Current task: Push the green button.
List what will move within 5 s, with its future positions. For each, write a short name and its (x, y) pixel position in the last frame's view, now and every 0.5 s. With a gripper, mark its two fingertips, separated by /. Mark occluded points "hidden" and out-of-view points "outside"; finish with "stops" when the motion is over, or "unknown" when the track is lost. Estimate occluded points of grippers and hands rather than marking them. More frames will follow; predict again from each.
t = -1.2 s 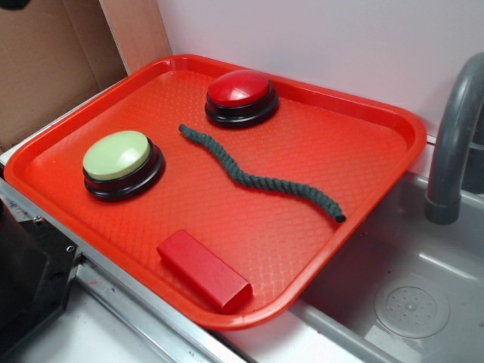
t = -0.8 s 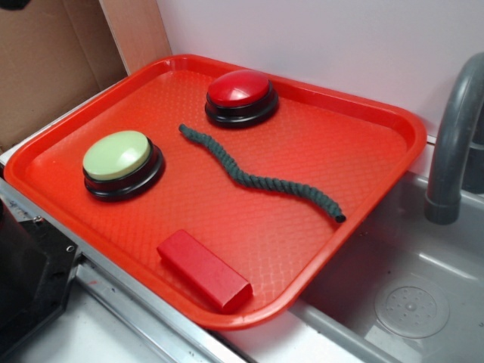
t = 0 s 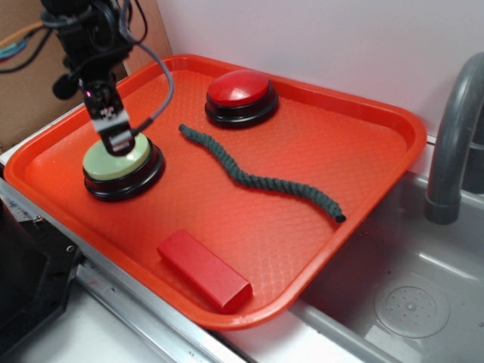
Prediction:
robot's right gripper: (105, 108)/(125, 142) (121, 139)/(141, 167) (97, 108)/(120, 139) (89, 96)/(113, 125) (114, 133)/(139, 162) (118, 136)/(141, 163) (91, 121)/(116, 145) (77, 105)/(105, 128) (76, 93)/(105, 115) (74, 84)/(105, 104) (71, 80)/(104, 97)

